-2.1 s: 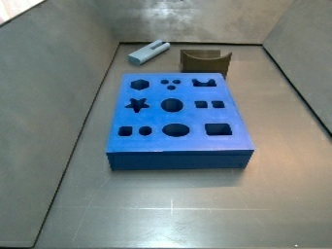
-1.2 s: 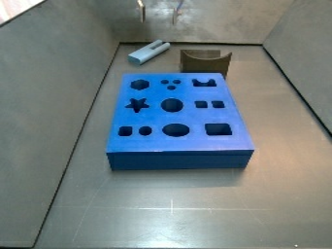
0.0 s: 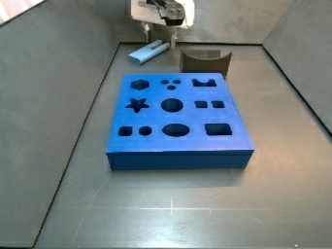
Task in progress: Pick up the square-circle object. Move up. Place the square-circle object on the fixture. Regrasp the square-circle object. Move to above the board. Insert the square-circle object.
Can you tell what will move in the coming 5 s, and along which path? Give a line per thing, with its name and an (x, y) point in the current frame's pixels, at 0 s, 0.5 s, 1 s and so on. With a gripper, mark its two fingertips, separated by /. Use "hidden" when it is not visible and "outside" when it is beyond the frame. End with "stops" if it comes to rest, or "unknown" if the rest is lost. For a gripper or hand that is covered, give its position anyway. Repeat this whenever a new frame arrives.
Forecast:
light blue square-circle peg: (149, 53) (149, 53) (149, 53) (149, 53) (149, 53) (148, 49) (148, 41) (147, 22) (146, 5) (153, 2) (179, 11)
gripper: (172, 48)/(151, 43) (171, 52)/(151, 47) (172, 53)/(151, 48) (167, 52)/(155, 49) (165, 52)/(156, 49) (165, 52)/(156, 49) (165, 40)/(156, 38) (166, 23)/(156, 21) outside outside (191, 8)/(176, 8)

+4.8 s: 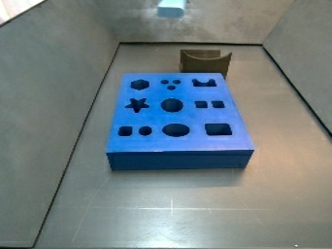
light blue square-circle peg: (172, 6) (190, 18) (204, 18) (206, 7) (207, 6) (209, 29) (209, 51) (209, 55) stops
gripper: (185, 3)/(171, 3) (199, 14)/(182, 14) (210, 14)/(193, 14) (216, 5)/(200, 5) (214, 14)/(199, 14) (212, 44)/(198, 44) (217, 63)/(192, 62) (222, 48)/(193, 48) (225, 27)/(193, 26) (207, 28)/(176, 26) (189, 28)/(157, 26)

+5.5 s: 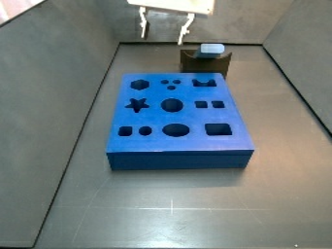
gripper: (179, 47)/(148, 42) (176, 58)/(149, 46) (173, 60)/(154, 40) (171, 61)/(160, 34) (165, 60)/(165, 27) (161, 60)/(166, 26) (161, 60)/(164, 26) (170, 59)/(171, 25) (183, 59)/(183, 25) (191, 60)/(192, 26) (197, 60)/(198, 26)

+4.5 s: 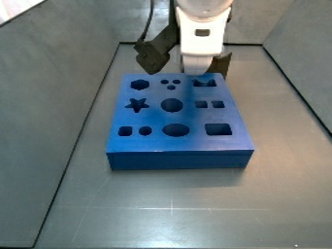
light blue square-circle peg: (209, 55) hidden (209, 55) (211, 42) (214, 29) (217, 16) (220, 5) (205, 0) (173, 1) (154, 4) (151, 7)
gripper: (191, 60)/(192, 26) (197, 60)/(198, 26) (202, 60)/(203, 26) (206, 60)/(207, 27) (212, 42)/(212, 26) (223, 17)/(223, 0) outside outside outside outside outside

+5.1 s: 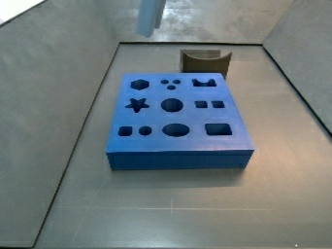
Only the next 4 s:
light blue square-circle peg: (152, 7) (160, 12) (164, 23) (165, 36) (160, 49) (155, 73) (148, 85) (129, 85) (128, 89)
gripper: outside outside outside outside (169, 27)/(155, 19) (155, 58)/(150, 45) (142, 72)/(145, 58) (121, 74)/(125, 59) (120, 80)/(122, 64)

